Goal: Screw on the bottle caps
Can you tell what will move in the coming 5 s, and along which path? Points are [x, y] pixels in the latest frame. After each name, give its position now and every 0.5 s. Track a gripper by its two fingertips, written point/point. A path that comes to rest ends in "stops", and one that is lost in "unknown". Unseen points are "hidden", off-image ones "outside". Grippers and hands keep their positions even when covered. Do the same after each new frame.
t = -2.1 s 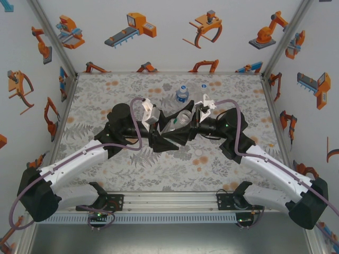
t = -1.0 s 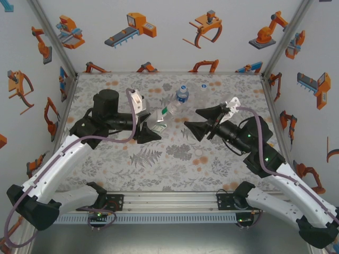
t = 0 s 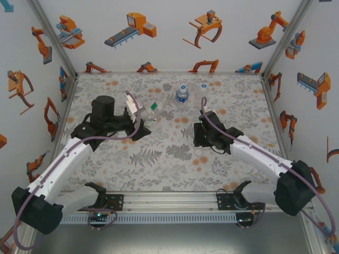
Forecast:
clear bottle with green label: [154, 112] [154, 112] [155, 112] [155, 112] [155, 112] [155, 112] [155, 112] [156, 113] [155, 112] [142, 103] [120, 93]
white bottle cap: [198, 152] [198, 152] [198, 152] [198, 152] [198, 152] [198, 152] hidden hidden hidden [170, 145] [170, 145]
robot's left gripper: [148, 116]/[153, 125] [149, 116]/[154, 125] [149, 116]/[154, 125] [149, 116]/[154, 125] [149, 116]/[154, 125] [150, 116]/[154, 125] [150, 117]/[155, 126] [150, 118]/[155, 126] [150, 118]/[155, 126] [138, 110]/[145, 117] [112, 99]/[122, 103]
robot's right gripper: [195, 133]/[204, 133] [194, 139]/[203, 139] [194, 142]/[203, 142] [194, 143]/[202, 143] [193, 143]/[202, 143] [192, 144]/[201, 144] [190, 142]/[194, 142] [178, 143]/[182, 144] [182, 144]/[187, 146] [174, 132]/[181, 133] [162, 135]/[172, 133]

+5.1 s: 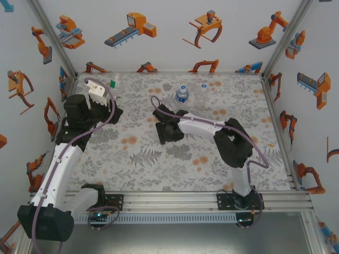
white bottle cap: [170, 145] [171, 147] [174, 150] [176, 153] stops
robot's right gripper: [162, 136]/[172, 133] [165, 139]/[172, 137] [171, 145]/[179, 143] [169, 144]/[177, 142] [168, 145]/[178, 143] [168, 145]/[178, 143] [169, 146]/[179, 144] [170, 149]/[180, 147] [170, 146]/[179, 144] stops

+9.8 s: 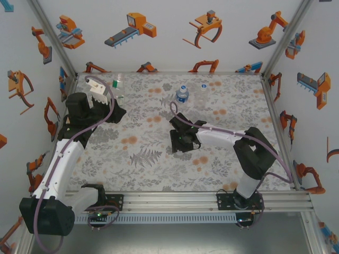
clear bottle with green label: [118, 92] [118, 92] [118, 92] [118, 92] [118, 92] [118, 92] [125, 95] [147, 105] [147, 111] [140, 115] [137, 116]
robot's left gripper: [115, 99]/[124, 102] [115, 99]/[124, 102] [115, 99]/[124, 102] [115, 99]/[124, 102] [115, 99]/[124, 102] [115, 100]/[124, 103] [123, 101]/[131, 104] [144, 109]/[150, 115] [147, 116]/[153, 124] [136, 120]/[143, 127] [132, 122]/[141, 128]
robot's right gripper: [173, 144]/[181, 143] [173, 143]/[182, 143] [173, 141]/[183, 140] [173, 142]/[183, 141] [174, 144]/[183, 143] [175, 143]/[179, 143] [179, 140]/[183, 143] [187, 139]/[195, 140] [174, 148]/[180, 142] [171, 150]/[177, 143] [173, 150]/[178, 144]

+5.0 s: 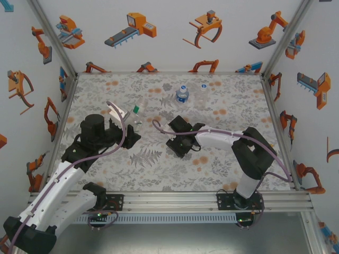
clear bottle with green label: [137, 116] [137, 116] [138, 117] [145, 120] [153, 125] [158, 133] [163, 140] [166, 145] [166, 145] [166, 143] [167, 142]
robot's left gripper: [132, 122]/[141, 128] [132, 122]/[140, 128] [132, 123]/[141, 129] [141, 122]/[147, 131] [154, 131]/[155, 144] [161, 142]/[159, 155] [162, 142]/[160, 155] [163, 142]/[162, 155] [163, 143]/[161, 155] [162, 139]/[162, 151] [163, 136]/[163, 149]
robot's right gripper: [173, 150]/[178, 144] [173, 152]/[178, 146] [173, 151]/[178, 146] [174, 138]/[179, 132] [182, 134]/[185, 124] [184, 144]/[184, 133] [182, 150]/[182, 138] [182, 148]/[182, 137] [180, 146]/[181, 135] [183, 129]/[189, 129] [187, 123]/[193, 129]

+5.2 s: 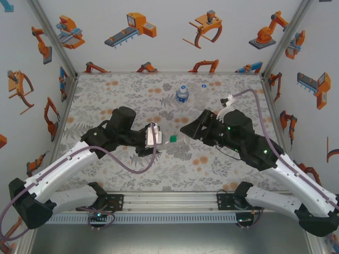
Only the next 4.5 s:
robot's right gripper: [189, 120]/[198, 124] [188, 127]/[196, 117] [182, 153]/[182, 136] [181, 149]/[181, 138] [186, 130]/[191, 128] [194, 120]/[200, 124] [191, 131]/[198, 119] [186, 152]/[187, 137] [185, 147]/[186, 135] [184, 147]/[186, 136]

